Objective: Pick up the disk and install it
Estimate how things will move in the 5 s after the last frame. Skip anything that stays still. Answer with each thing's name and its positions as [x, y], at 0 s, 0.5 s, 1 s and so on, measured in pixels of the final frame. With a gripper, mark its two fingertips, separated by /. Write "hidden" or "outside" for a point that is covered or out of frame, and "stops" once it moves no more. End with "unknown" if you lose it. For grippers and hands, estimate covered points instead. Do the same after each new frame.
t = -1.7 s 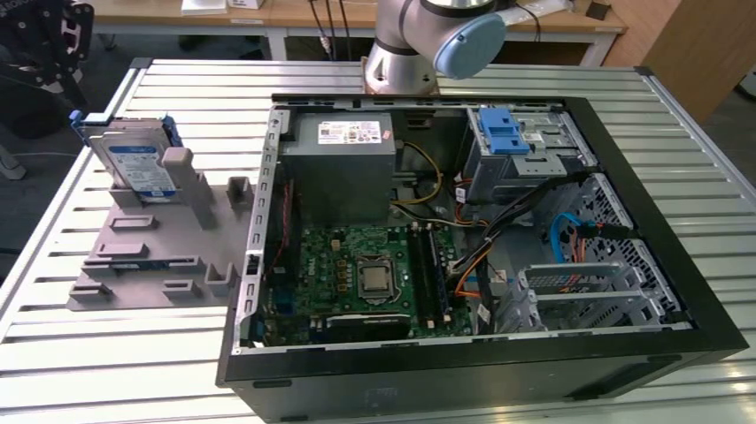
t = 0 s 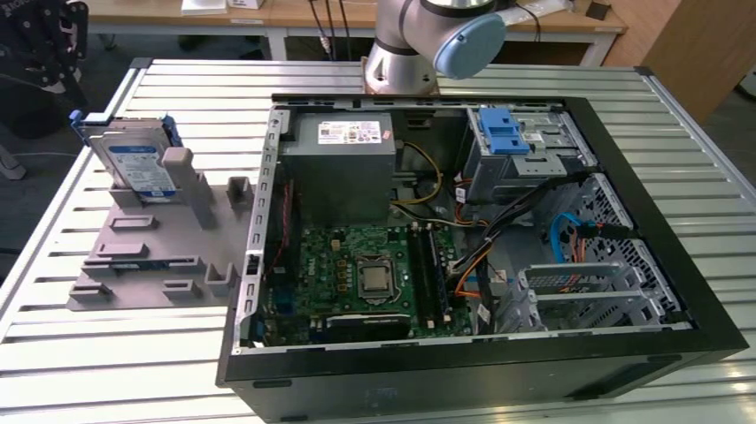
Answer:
gripper: [82, 109]/[81, 109] [83, 110]/[83, 110] [87, 107]/[87, 107] [97, 103]/[89, 111] [103, 102]/[88, 120] [106, 105]/[87, 128] [107, 109]/[89, 131] [109, 111]/[91, 133] [112, 116]/[94, 138] [114, 121]/[97, 143] [115, 125]/[100, 147]

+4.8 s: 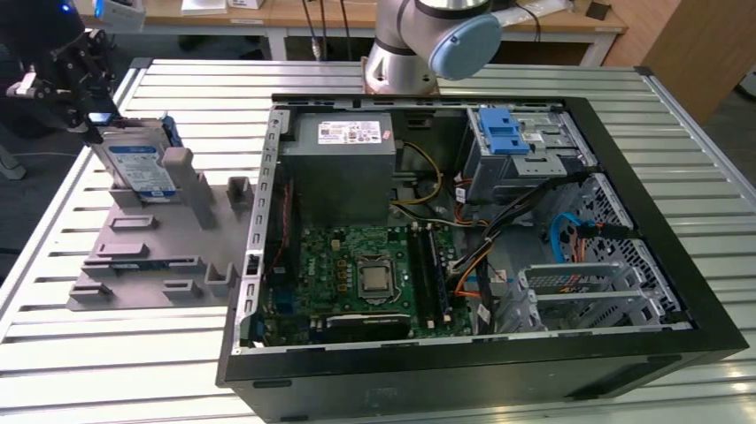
gripper: [115, 123]/[99, 146] [115, 126]/[100, 149] [116, 129]/[102, 151] [118, 130]/[104, 152] [118, 131]/[105, 153] [119, 133]/[106, 155] stops

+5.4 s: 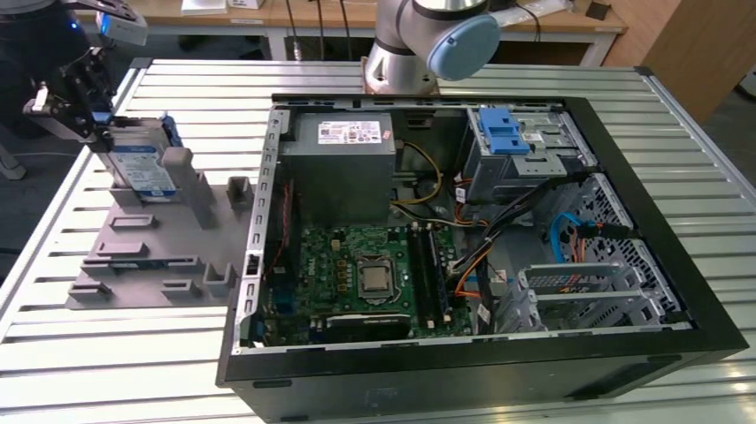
hard disk in blue caddy: [136, 159] [135, 158] [135, 157] [135, 156] [134, 154] [134, 152] [133, 150] [133, 148] [132, 145] [131, 142] [129, 139]
gripper: [117, 138]/[106, 155] [116, 140]/[108, 153] [115, 138]/[107, 152] [113, 135]/[105, 149] [111, 132]/[102, 145] [109, 129]/[100, 142] [108, 127]/[99, 140] [108, 127]/[99, 140] [106, 124]/[97, 138] [104, 121]/[95, 134] [102, 117]/[93, 131]

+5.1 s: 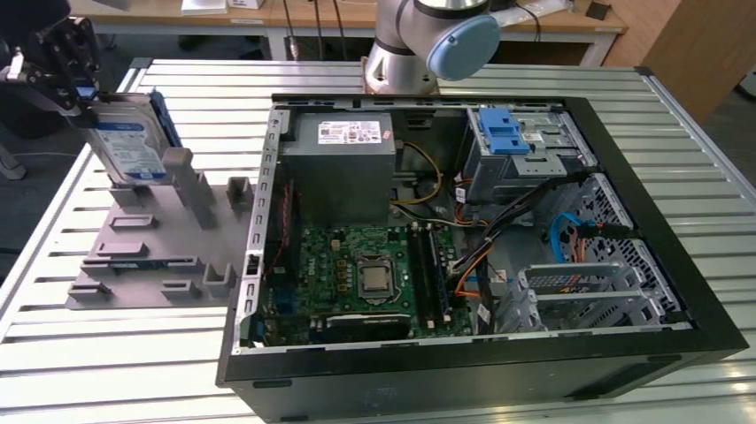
hard disk in blue caddy: [129, 139] [127, 135] [126, 132] [126, 129] [125, 126] [124, 123] [123, 121] [122, 120] [121, 118] stops
gripper: [101, 117]/[92, 130] [99, 113]/[90, 127] [97, 109]/[88, 123] [95, 106]/[86, 120] [93, 102]/[83, 116] [92, 100]/[82, 114] [91, 99]/[81, 112] [90, 97]/[80, 110] stops

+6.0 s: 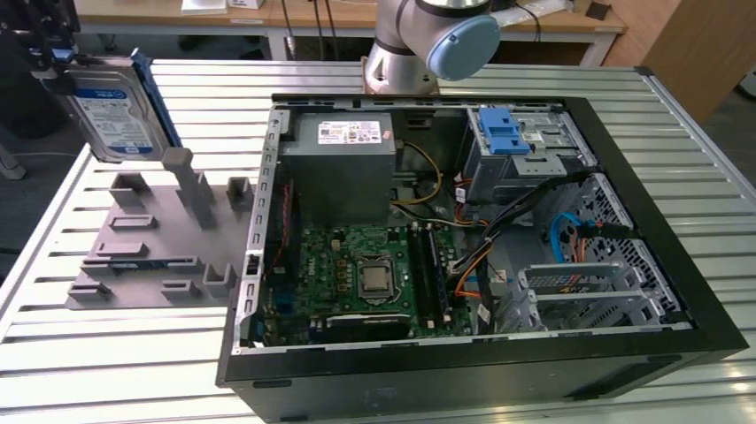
hard disk in blue caddy: [117, 108] [116, 105] [115, 101] [113, 97] [111, 93] [108, 87] [104, 80] [101, 74] [97, 67] [93, 61] [90, 54]
gripper: [82, 84]/[71, 97] [79, 79]/[68, 93] [77, 75]/[66, 89] [75, 71]/[63, 85] [72, 66]/[60, 79] [68, 59]/[57, 73] [64, 52]/[52, 66] [60, 45]/[48, 58] [55, 36]/[43, 50] [51, 28]/[38, 41] [46, 21]/[33, 34]

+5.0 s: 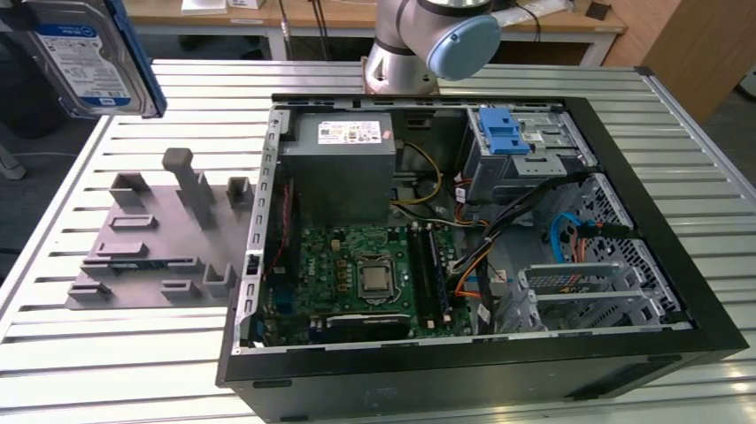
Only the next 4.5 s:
hard disk in blue caddy: [90, 54] [87, 47] [83, 40] [80, 37] [76, 36] [73, 34] [69, 32] [68, 34] [67, 37] [66, 41]
gripper: [46, 21]/[33, 34] [42, 12]/[28, 25] [37, 4]/[22, 17] outside/[17, 8] outside outside/[10, 1] outside/[4, 6] outside stops

